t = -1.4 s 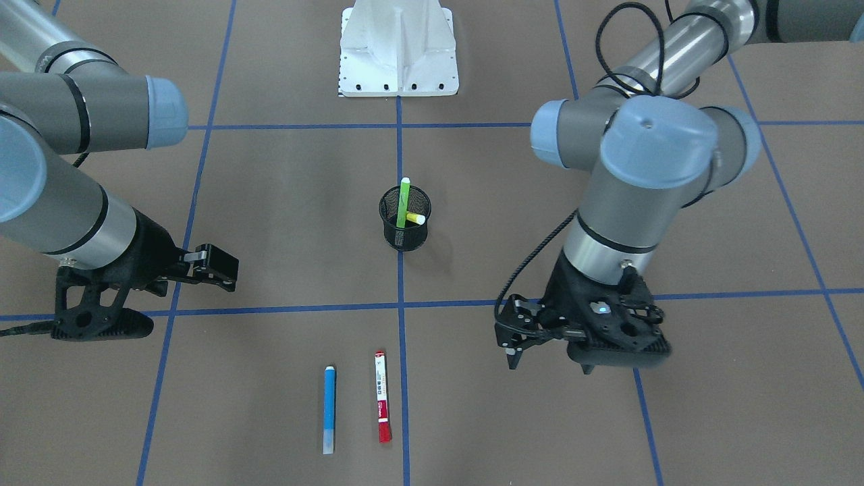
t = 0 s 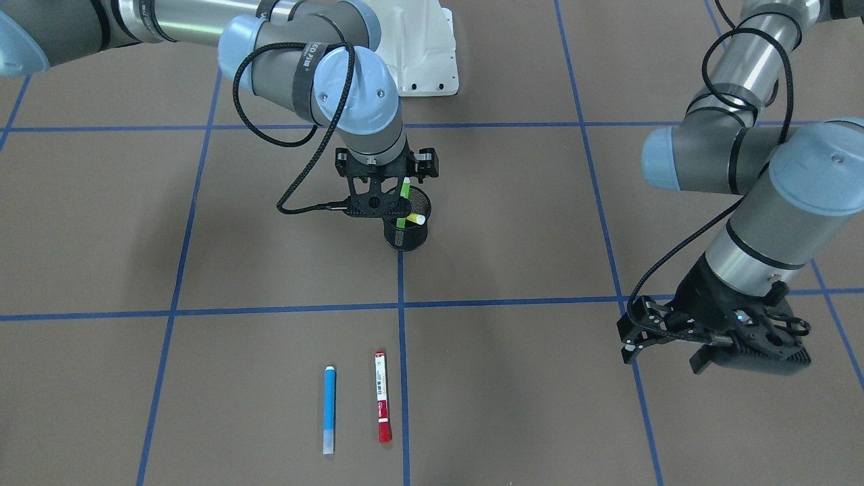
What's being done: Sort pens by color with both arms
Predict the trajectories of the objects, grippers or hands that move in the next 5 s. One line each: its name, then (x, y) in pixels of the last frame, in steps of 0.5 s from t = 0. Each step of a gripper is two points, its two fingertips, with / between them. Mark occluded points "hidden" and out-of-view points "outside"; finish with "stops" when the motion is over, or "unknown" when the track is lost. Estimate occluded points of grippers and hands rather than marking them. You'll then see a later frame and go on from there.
green marker: (402, 212) (402, 212) (402, 212) (403, 212) (405, 213) (406, 213) (396, 201) (385, 189) (388, 236) (397, 310) (403, 347)
robot's right gripper: (418, 179)/(368, 179) (422, 184)/(379, 184) (418, 182)/(391, 182) (414, 185)/(393, 185) (409, 185)/(398, 185) (411, 183)/(401, 183) (403, 143)/(392, 143) (388, 132)/(376, 133) (396, 196)/(384, 197) (402, 279)/(390, 281) (416, 337)/(404, 338)

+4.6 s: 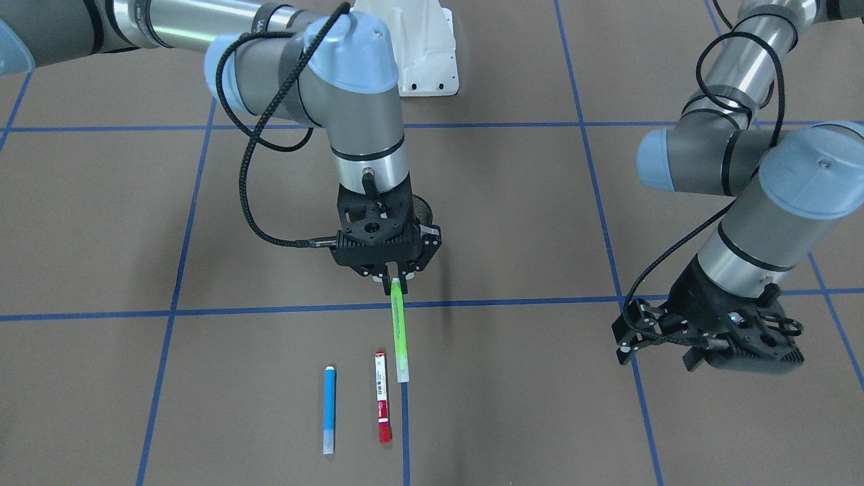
green marker: (400, 329) (404, 353) (409, 377) (412, 391) stops
robot's left gripper: (684, 365)/(622, 359) (685, 366)/(624, 360) (680, 365)/(619, 359) (677, 364)/(616, 358) (677, 368)/(617, 362) (656, 363)/(597, 359) (572, 301)/(513, 301) (488, 238)/(432, 245) (450, 235)/(396, 243) (443, 227)/(395, 234) (430, 229)/(404, 233)
robot's right gripper: (404, 300)/(392, 302) (417, 347)/(405, 348) (414, 357)/(403, 359) (414, 360)/(404, 362) (423, 359)/(403, 361) (437, 363)/(381, 374) (357, 376)/(292, 387) (293, 354)/(231, 362) (280, 335)/(218, 341) stops

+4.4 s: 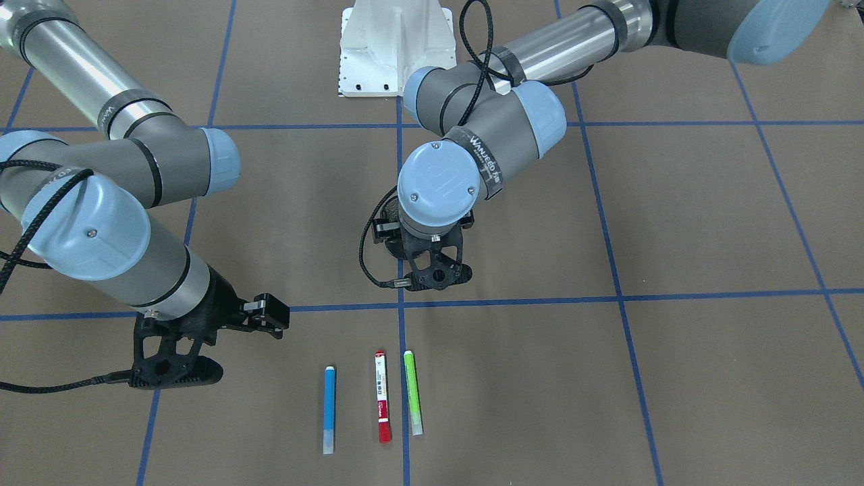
yellow marker: hidden hidden hidden hidden hidden hidden hidden (436, 169) (464, 249) (493, 330) (485, 378)
robot's left gripper: (446, 228)/(395, 236) (432, 228)/(401, 233) (429, 229)/(405, 232) (429, 228)/(406, 231) (427, 230)/(410, 232) (421, 228)/(411, 229) (420, 191)/(410, 192) (441, 173)/(429, 174) (468, 219)/(455, 219) (508, 309)/(494, 309) (508, 354)/(495, 356)

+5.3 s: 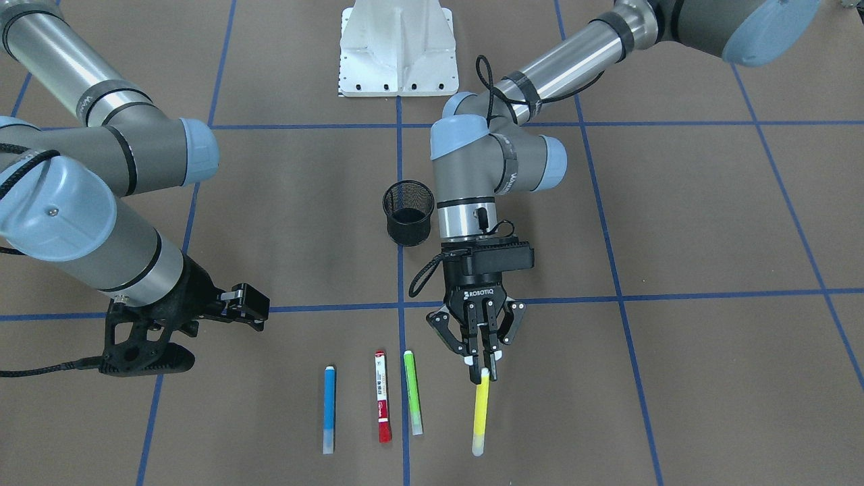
yellow marker: (481, 410) (473, 423) (466, 431) (463, 429) (460, 427) (452, 424) (444, 421) (435, 419) stops
robot's left gripper: (491, 379)/(479, 381) (486, 398)/(476, 400) (474, 404)/(464, 407) (469, 400)/(459, 403) (468, 397)/(459, 400) (466, 392)/(443, 399) (441, 375)/(385, 383) (480, 385)/(417, 389) (646, 377)/(582, 379) outside/(791, 341) outside
robot's right gripper: (260, 326)/(199, 332) (257, 322)/(197, 328) (258, 322)/(197, 328) (257, 322)/(197, 328) (254, 322)/(194, 328) (252, 323)/(193, 329) (248, 326)/(188, 331) (220, 332)/(157, 334) (131, 336)/(67, 335) (24, 346)/outside outside

